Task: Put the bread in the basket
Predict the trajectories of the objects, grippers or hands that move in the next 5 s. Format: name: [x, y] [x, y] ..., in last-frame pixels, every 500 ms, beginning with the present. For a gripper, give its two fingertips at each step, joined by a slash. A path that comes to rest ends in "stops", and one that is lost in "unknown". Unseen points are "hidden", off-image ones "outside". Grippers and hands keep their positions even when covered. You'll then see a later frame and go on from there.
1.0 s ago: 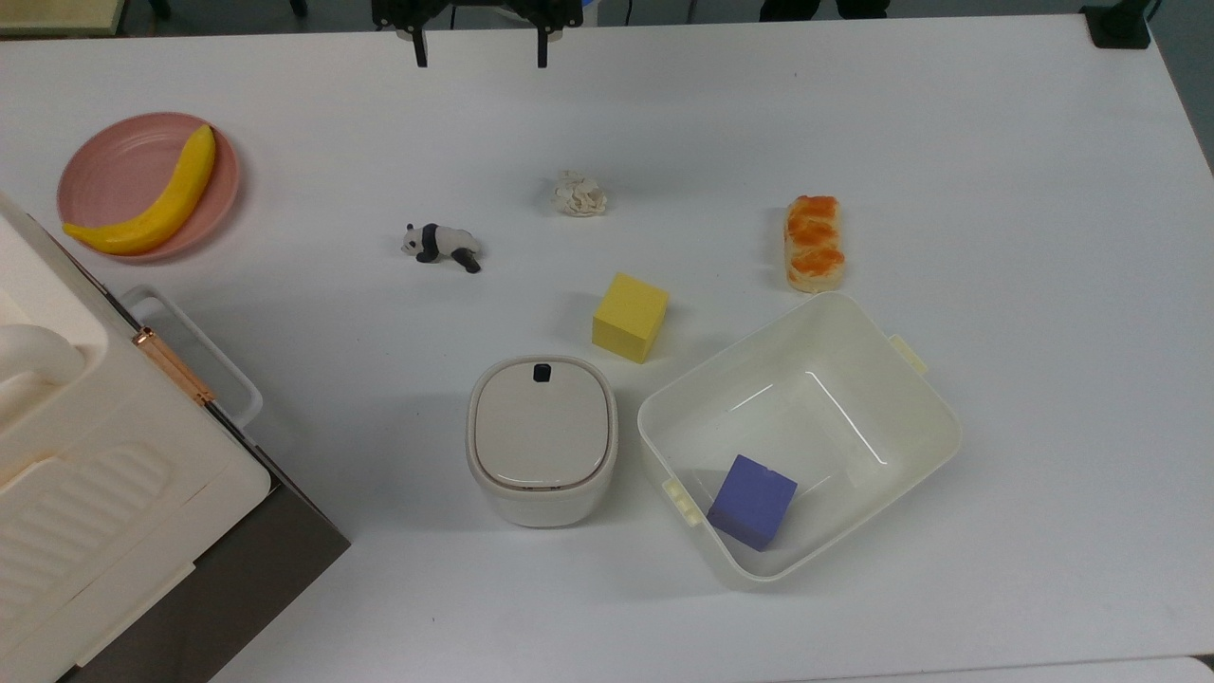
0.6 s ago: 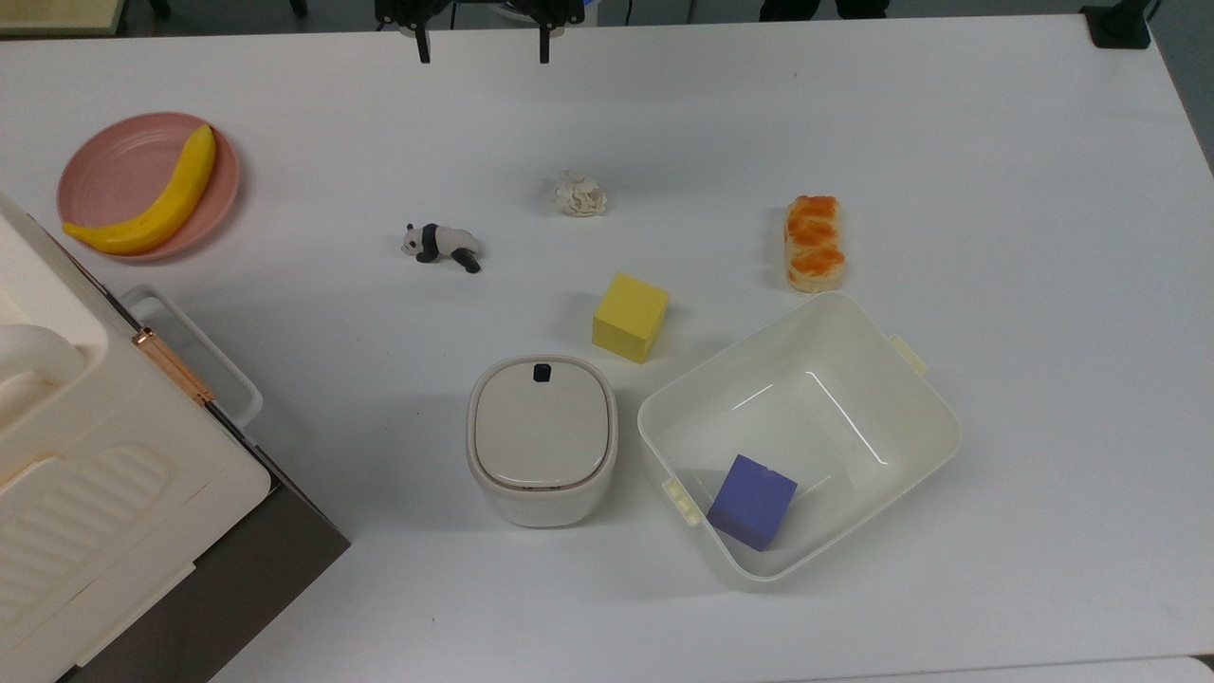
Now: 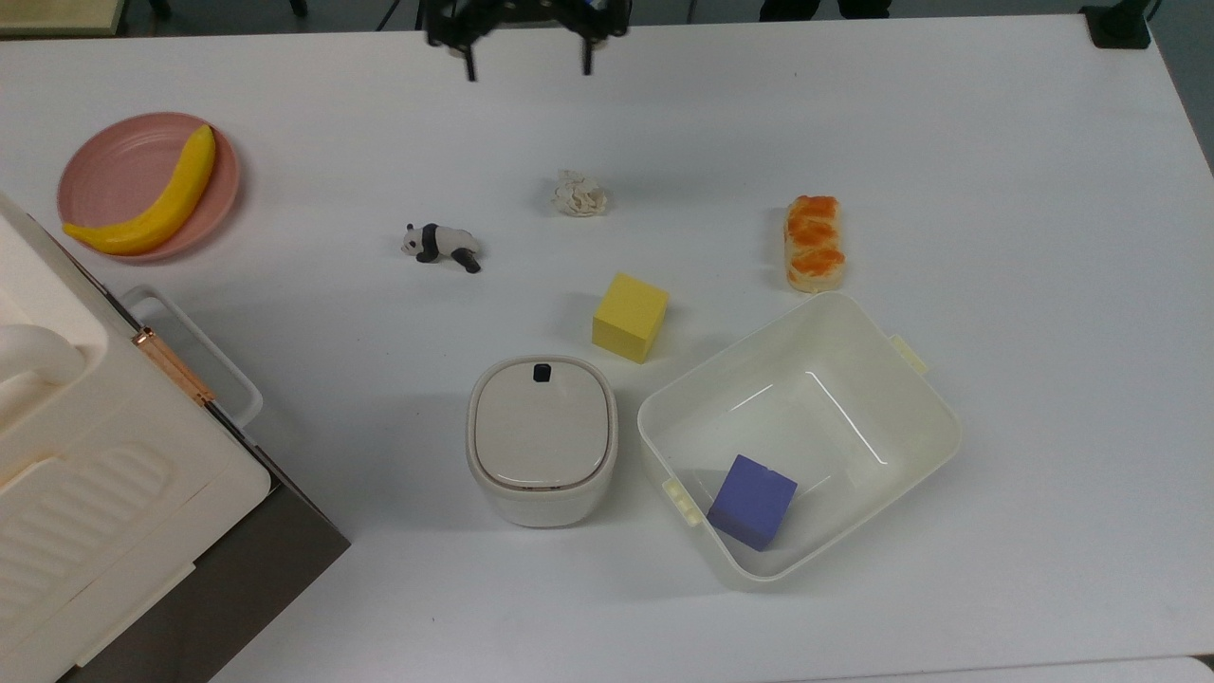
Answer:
golden bread loaf: [814, 243] [814, 243] [814, 243] [814, 243] [813, 243] [810, 245] [821, 239] [821, 235] [794, 348] [817, 451] [818, 458]
gripper: [479, 74]/[584, 68] [639, 90]/[736, 74] [766, 137]/[858, 136] [778, 204]/[857, 210] [767, 228]/[842, 235] [793, 238]/[822, 241] [823, 229]/[837, 230] [816, 229]/[828, 230] [781, 300]/[821, 304] [745, 293]/[851, 304] [730, 307]/[833, 319]

